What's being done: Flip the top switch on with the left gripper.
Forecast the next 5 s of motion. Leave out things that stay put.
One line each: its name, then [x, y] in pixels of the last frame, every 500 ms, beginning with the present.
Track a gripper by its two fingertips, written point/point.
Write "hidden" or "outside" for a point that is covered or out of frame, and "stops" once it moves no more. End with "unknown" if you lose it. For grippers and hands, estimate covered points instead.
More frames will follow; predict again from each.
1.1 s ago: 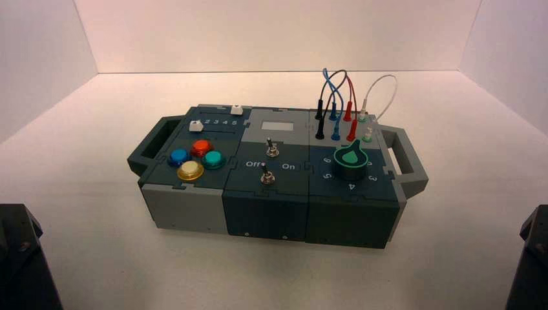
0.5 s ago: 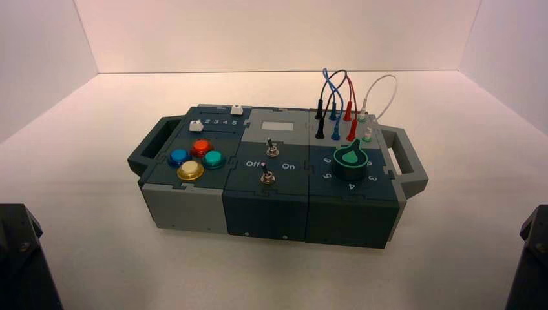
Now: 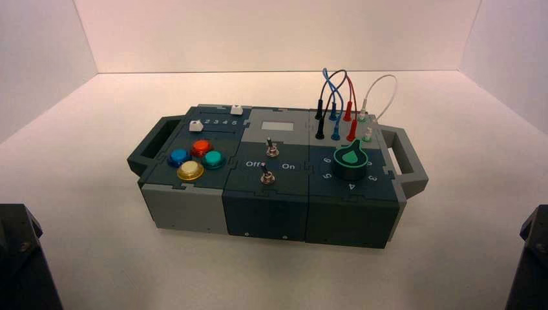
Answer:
robot's left gripper: outside outside [149, 24]/[149, 24] [155, 52]/[155, 52] [177, 69]/[177, 69] [208, 105]/[208, 105] [239, 134]/[239, 134] [259, 143]/[259, 143] [265, 148]/[265, 148] [273, 147]/[273, 147] [275, 150]/[276, 150]
robot's right gripper: outside [437, 48]/[438, 48] [415, 109]/[416, 110] [396, 141]/[398, 141] [390, 149]/[391, 150] [385, 151]/[386, 151] stops

